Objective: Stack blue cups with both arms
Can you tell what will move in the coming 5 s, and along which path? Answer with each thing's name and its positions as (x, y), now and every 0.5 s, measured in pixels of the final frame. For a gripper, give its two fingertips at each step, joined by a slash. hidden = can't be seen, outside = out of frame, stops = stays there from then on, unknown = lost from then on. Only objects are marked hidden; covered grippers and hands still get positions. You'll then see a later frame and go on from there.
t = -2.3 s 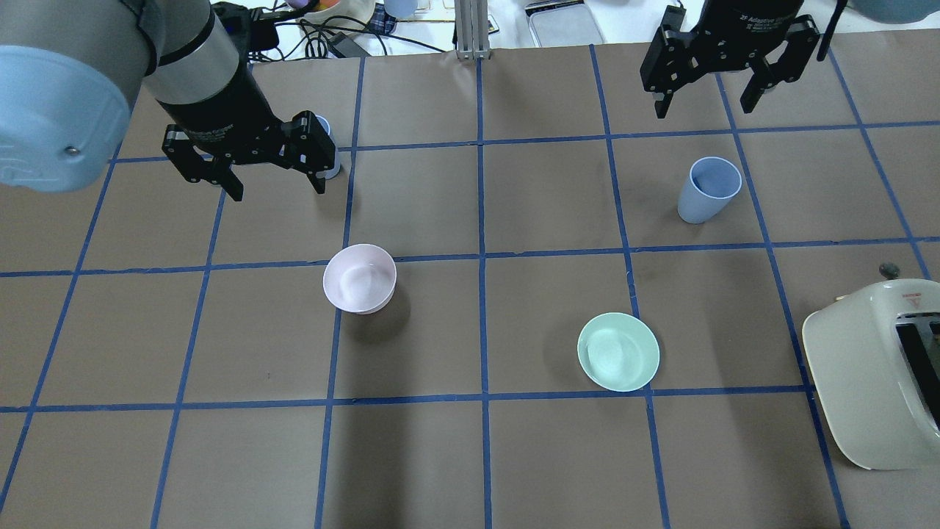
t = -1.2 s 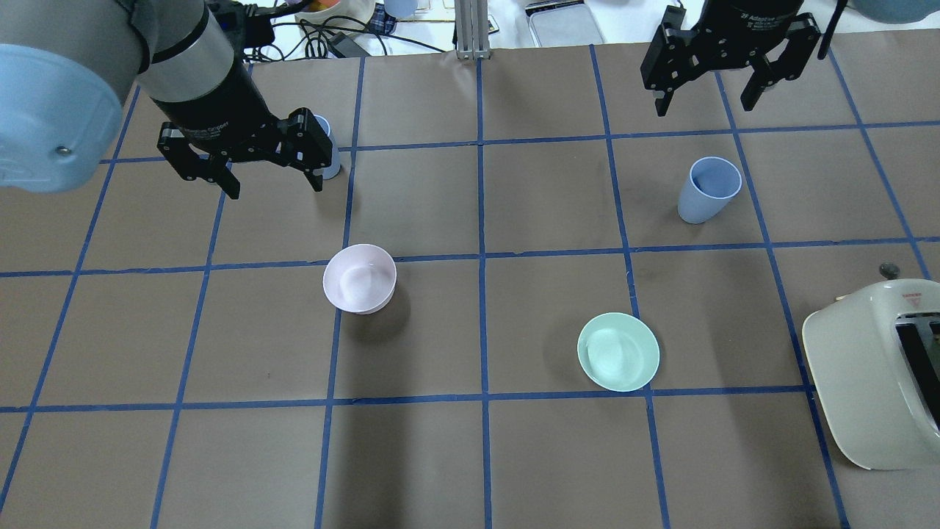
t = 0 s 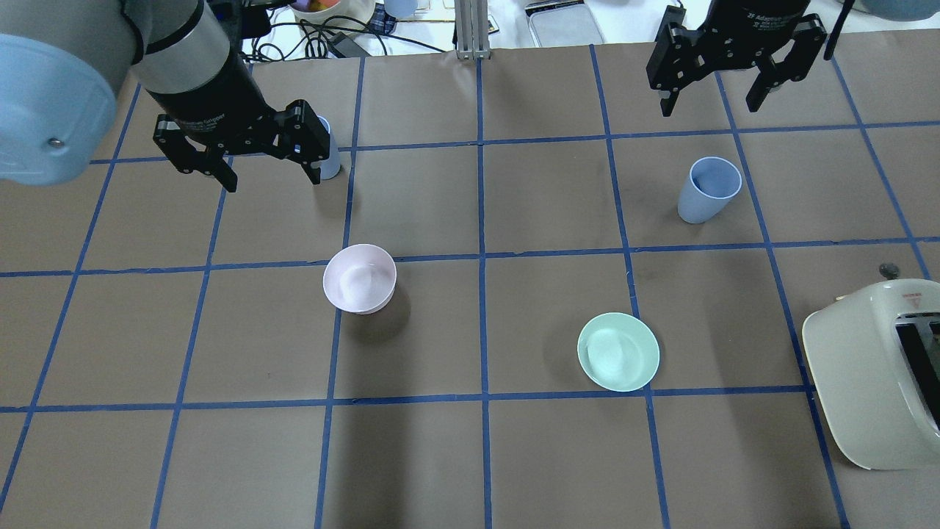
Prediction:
robot's left gripper: (238, 185)/(314, 177) (237, 185)/(314, 177) (236, 184)/(313, 176) (231, 183)/(308, 174) (231, 183)/(308, 174) (231, 183)/(308, 174) (230, 183)/(307, 174) (230, 183)/(307, 175) (230, 183)/(306, 175) (231, 175)/(305, 165) (263, 110)/(326, 103)
robot's right gripper: (668, 111)/(746, 107) (668, 111)/(747, 107) (669, 111)/(748, 107) (669, 111)/(748, 107) (669, 110)/(748, 106) (669, 110)/(748, 106) (670, 110)/(748, 106) (670, 110)/(749, 106) (691, 102)/(770, 101) (695, 102)/(773, 101) (701, 99)/(782, 97)

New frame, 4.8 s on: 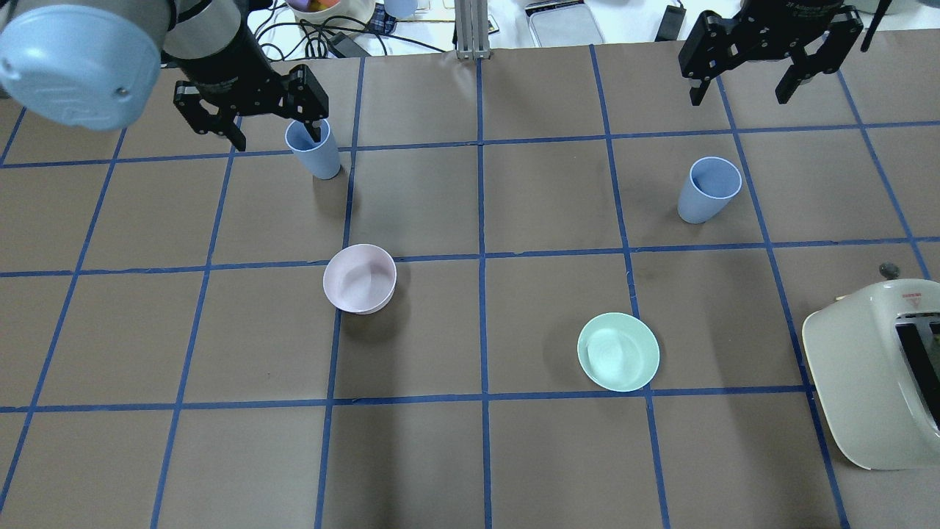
blue cup: (314, 147) (314, 147) (314, 147) (320, 147) (370, 144) (454, 164) (468, 171) (482, 178) stops
robot's left gripper: (245, 147)/(314, 138) (283, 104)/(339, 99) (303, 130)/(352, 128) (324, 140)/(336, 139) (388, 132)/(390, 131) (475, 152)/(477, 152) (492, 166)/(497, 166) (468, 160)/(507, 153) (400, 127)/(465, 117) (302, 138)/(375, 126) (260, 160)/(333, 150)
robot's right gripper: (696, 100)/(775, 99) (702, 99)/(783, 96) (699, 99)/(780, 97) (688, 101)/(768, 99) (684, 105)/(764, 102) (686, 105)/(767, 101) (688, 104)/(768, 101) (688, 105)/(768, 101) (694, 96)/(773, 93) (732, 110)/(799, 112) (720, 143)/(779, 144)

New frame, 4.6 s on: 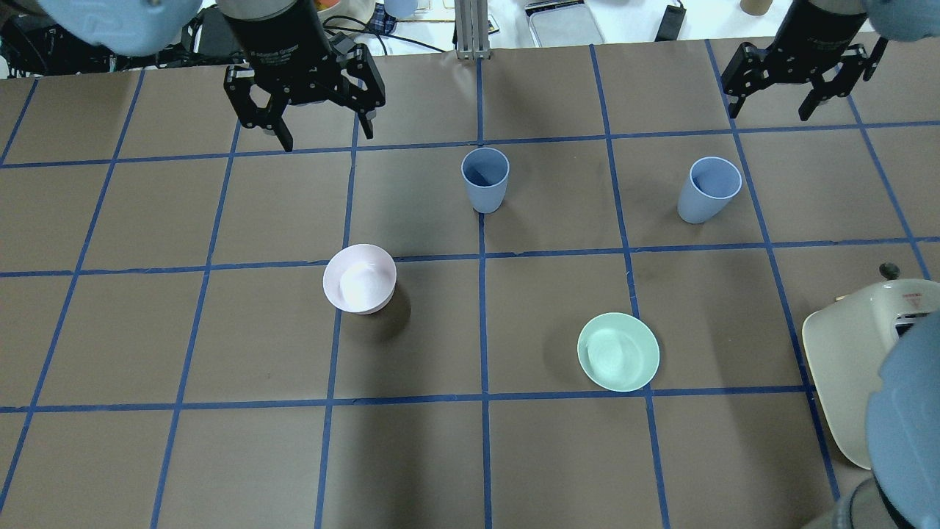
blue cup: (709, 190) (709, 190) (709, 190) (709, 190) (712, 175) (649, 145) (555, 110) (495, 117) (487, 126) (485, 136) (486, 147)
robot's left gripper: (291, 147)/(364, 135) (253, 160)/(326, 151) (242, 157)/(316, 149) (240, 157)/(314, 150) stops
robot's right gripper: (733, 115)/(798, 117) (718, 150)/(776, 151) (710, 177)/(765, 179) (715, 185)/(744, 186) (731, 175)/(734, 175) (703, 141)/(705, 141) (583, 108)/(586, 109) (515, 117)/(518, 117) (513, 125)/(515, 125) (510, 133)/(513, 134) (511, 143)/(513, 143)

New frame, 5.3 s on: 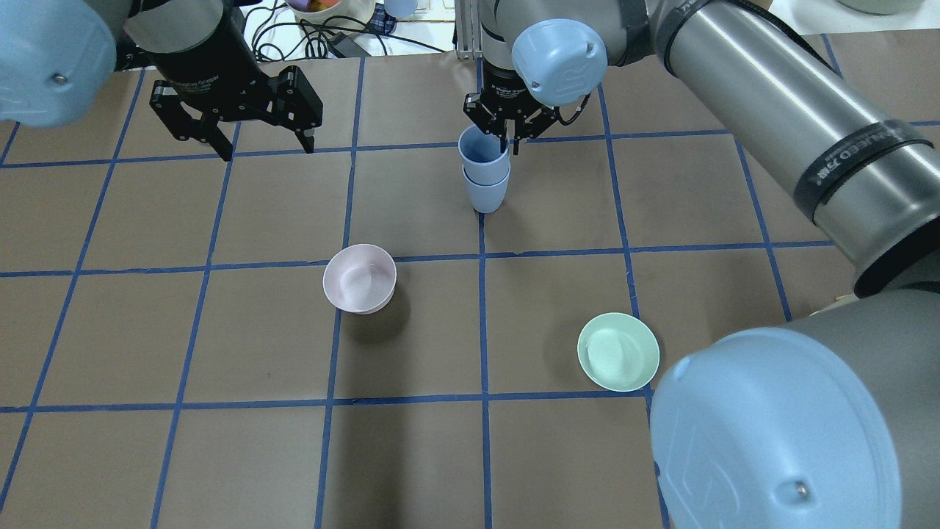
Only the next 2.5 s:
robot's right gripper: (508, 148)/(516, 149) (523, 119)/(573, 124) (614, 91)/(679, 91) (651, 114)/(727, 114) (662, 115)/(742, 115) (665, 117)/(747, 117)

